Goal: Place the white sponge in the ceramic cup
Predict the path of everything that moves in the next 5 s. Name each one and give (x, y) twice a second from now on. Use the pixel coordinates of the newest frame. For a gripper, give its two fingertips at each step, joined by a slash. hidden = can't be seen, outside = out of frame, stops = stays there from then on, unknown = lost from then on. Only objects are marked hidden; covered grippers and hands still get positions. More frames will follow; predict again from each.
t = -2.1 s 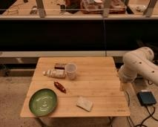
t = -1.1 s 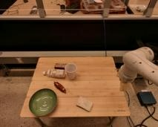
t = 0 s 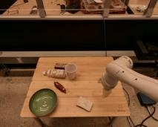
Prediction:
white sponge: (85, 104) (85, 104) (85, 104) (85, 104) (85, 104) (85, 104) (85, 104) (85, 104) (85, 105) (85, 100) (85, 95)
robot's right gripper: (103, 96)/(98, 82) (96, 102)/(91, 88) (93, 106)/(88, 91) (92, 107)/(87, 93) (90, 109)/(86, 95) (88, 112)/(83, 98) (88, 112)/(83, 97) (87, 110)/(83, 98) (88, 113)/(83, 95) stops

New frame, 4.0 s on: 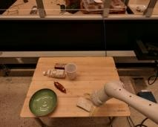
white sponge: (85, 105) (85, 100) (85, 95) (86, 91) (86, 86) (86, 82) (87, 77) (87, 72) (85, 71) (84, 70) (82, 69)
robot's right gripper: (88, 113)/(83, 95) (89, 113)/(84, 95) (89, 113)/(84, 95) (88, 112)/(84, 96) (87, 104)/(86, 98) (91, 92)/(90, 91) (94, 79)/(94, 78) (90, 73)/(90, 71) (83, 66)/(82, 65) (78, 64)/(78, 63) (75, 61)/(75, 60)

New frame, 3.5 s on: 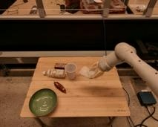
white sponge: (87, 72) (85, 71) (84, 70) (82, 69) (80, 68) (78, 67) (76, 66) (75, 65) (73, 64) (71, 63) (69, 62)
robot's right gripper: (90, 73)/(90, 71) (83, 66)/(82, 65) (78, 64)/(78, 63) (75, 61)/(75, 60) (73, 60)/(73, 59) (73, 61)/(73, 60) (73, 62)/(73, 61) (73, 62)/(73, 61) (73, 65)/(72, 59) (73, 65)/(71, 60) (73, 67)/(71, 58)

